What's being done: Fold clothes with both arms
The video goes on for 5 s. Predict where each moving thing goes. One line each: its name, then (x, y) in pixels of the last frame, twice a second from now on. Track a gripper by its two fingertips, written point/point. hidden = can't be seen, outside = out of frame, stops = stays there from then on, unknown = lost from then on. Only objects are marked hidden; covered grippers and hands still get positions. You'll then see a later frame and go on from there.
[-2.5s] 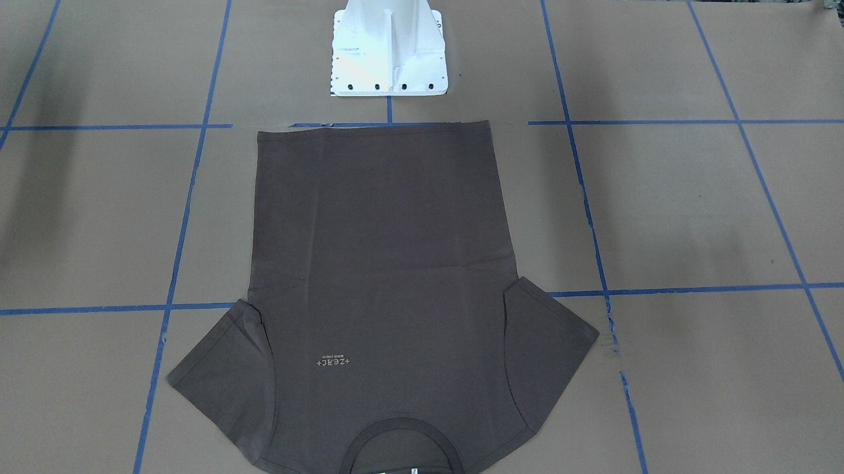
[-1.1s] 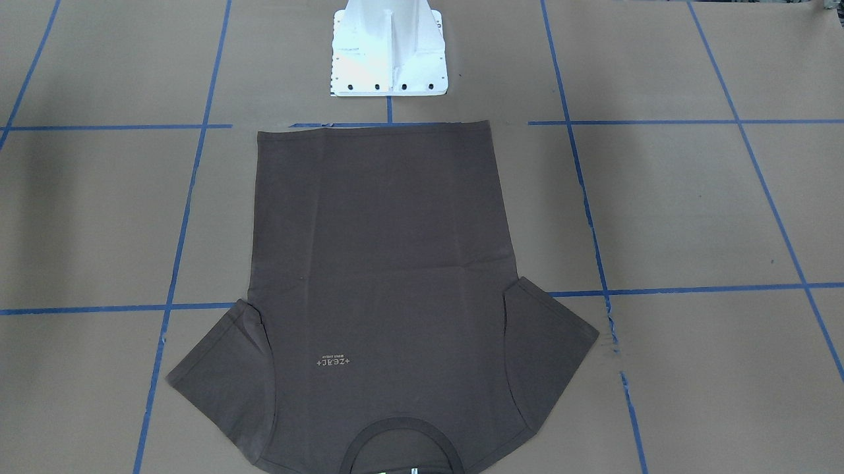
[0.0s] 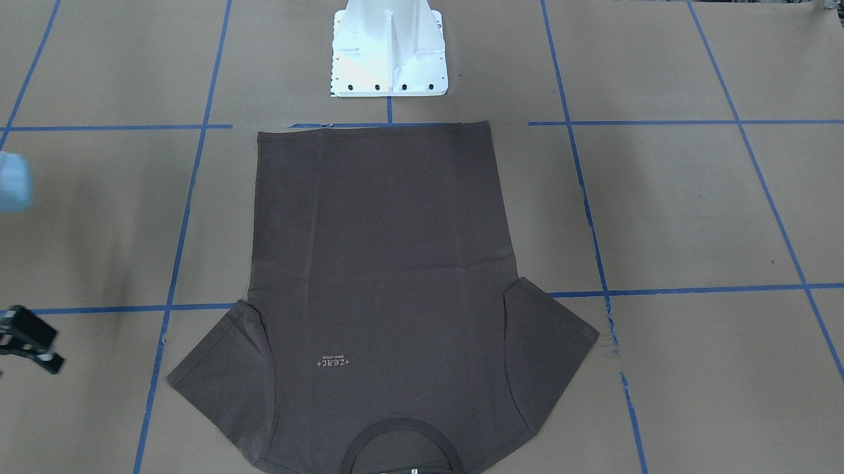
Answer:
robot's left gripper: outside outside outside outside outside outside outside outside outside outside outside/(811, 225)
robot's right gripper: (59, 370)/outside (179, 378)/(137, 381) (190, 386)/(158, 388) (190, 383)/(159, 385) (189, 382)/(158, 384) (188, 382)/(160, 383) (177, 383)/(174, 384) (198, 386)/(196, 386) (281, 374)/(280, 373) (313, 365)/(307, 364) (309, 366)/(261, 365)

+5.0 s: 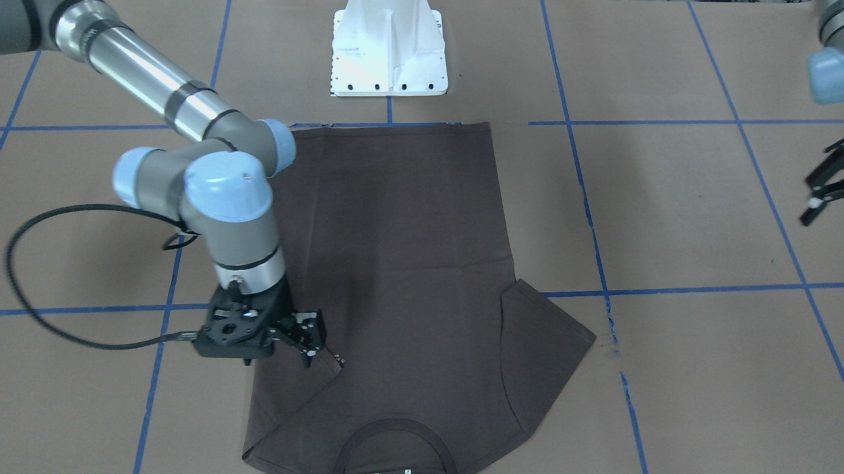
robot's left gripper: outside/(799, 227) (734, 291)/(685, 273) (639, 321)/(610, 317) (612, 344)/(586, 344) (605, 347)/(580, 346) (599, 345)/(577, 344) (586, 344)/(582, 343) (558, 340)/(557, 340) (492, 329)/(491, 329) (480, 335)/(479, 335) (489, 334)/(461, 335)
robot's right gripper: (304, 365)/(252, 364) (151, 348)/(84, 360) (16, 326)/outside outside outside outside outside outside outside outside (6, 322)/outside

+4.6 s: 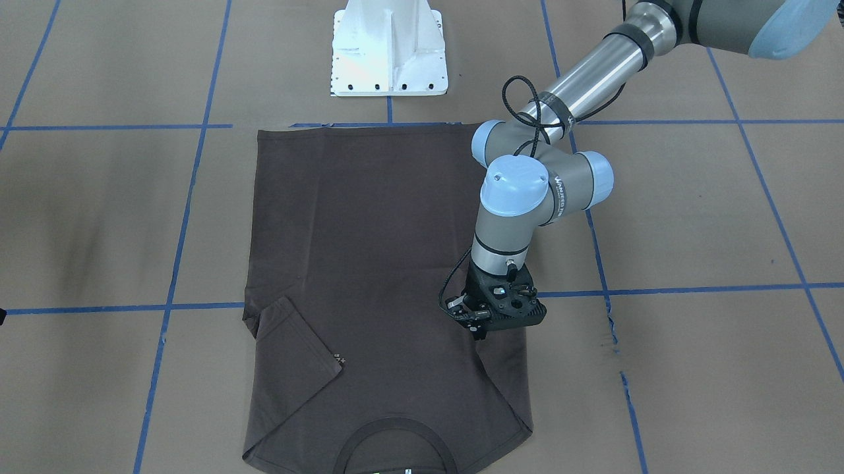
robot's left gripper: (479, 337)/(477, 337) (494, 328)/(453, 328) (497, 266)/(447, 260) (486, 179)/(441, 168) (470, 143)/(442, 142) (489, 133)/(465, 134) (496, 128)/(473, 130) (492, 125)/(472, 126) (489, 126)/(475, 127) (488, 126)/(477, 127) (483, 126)/(482, 126)
robot's right gripper: outside (21, 317)/outside (138, 264)/(83, 271) (202, 177)/(160, 176) (246, 144)/(215, 139) (258, 135)/(226, 131) stops

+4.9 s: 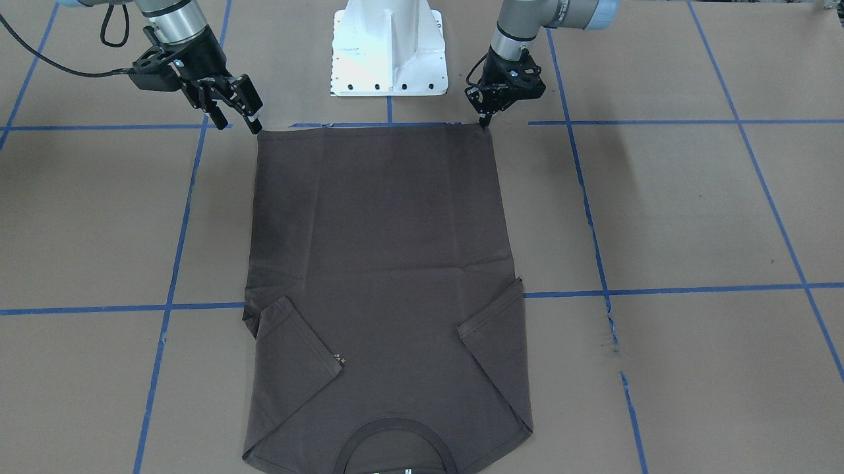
dark brown T-shirt: (384, 304) (384, 304) (384, 304) (384, 304) (384, 304) (384, 304) (384, 304) (382, 267) (379, 216) (380, 227) (381, 251)
robot's left gripper: (484, 126)/(482, 126) (481, 125)/(481, 125) (479, 125)/(479, 125) (481, 128)/(480, 128) (481, 128)/(480, 128) (480, 127)/(480, 127) (480, 127)/(480, 127) (479, 118)/(478, 118) (484, 35)/(483, 35) (494, 26)/(494, 25) (523, 110)/(522, 110)
robot's right gripper: (258, 134)/(226, 131) (260, 137)/(234, 132) (263, 136)/(243, 131) (269, 135)/(250, 130) (267, 139)/(251, 134) (271, 139)/(257, 135) (265, 138)/(264, 138) (266, 131)/(265, 131) (250, 47)/(249, 47) (240, 20)/(239, 20) (225, 79)/(224, 78)

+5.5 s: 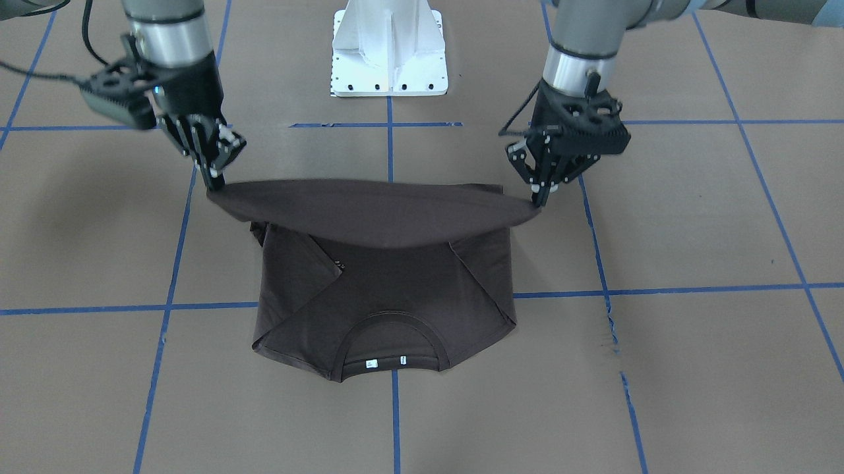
dark brown T-shirt: (382, 273) (382, 279) (382, 281) (382, 283) (382, 285) (382, 286) (382, 287) (382, 287) (382, 287) (398, 289) (425, 291)
robot's left gripper: (538, 204)/(537, 204) (536, 284)/(535, 284) (530, 325)/(529, 325) (535, 334)/(528, 333) (560, 313)/(513, 306) (540, 245)/(499, 238) (516, 219)/(496, 217) (511, 203)/(494, 200) (502, 201)/(495, 200) (502, 201)/(501, 201) (550, 232)/(550, 232)
robot's right gripper: (218, 186)/(217, 186) (237, 299)/(236, 298) (239, 344)/(238, 344) (236, 351)/(231, 348) (241, 356)/(195, 344) (224, 341)/(171, 334) stops

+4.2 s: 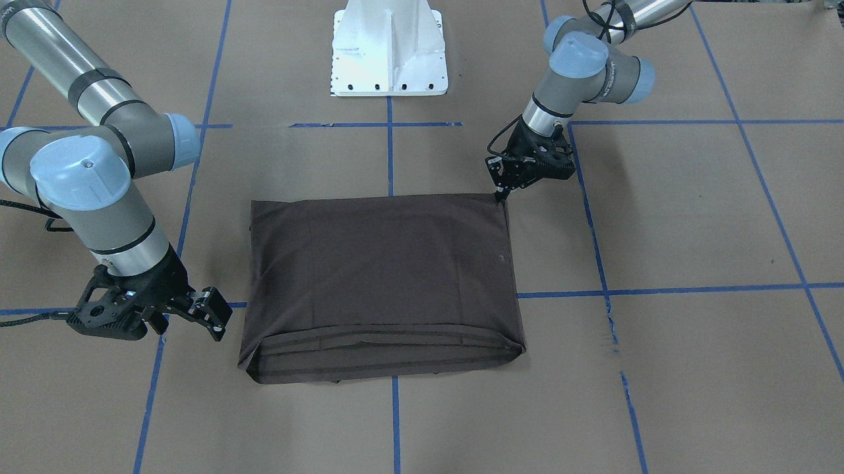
dark brown T-shirt: (382, 287) (410, 290) (438, 294) (464, 318) (485, 337) stops
robot's left gripper: (499, 201)/(498, 201) (512, 204)/(511, 204) (588, 269)/(587, 269) (626, 372)/(625, 372) (639, 417)/(636, 417) (665, 398)/(612, 389) (664, 385)/(608, 375) (661, 384)/(605, 373) stops
robot's right gripper: (219, 338)/(167, 333) (220, 337)/(167, 331) (220, 337)/(167, 331) (223, 335)/(170, 329) (241, 326)/(190, 319) (313, 319)/(264, 314) (375, 335)/(342, 329) (395, 330)/(370, 326) (393, 328)/(369, 324) (389, 328)/(366, 324) (385, 329)/(369, 326)

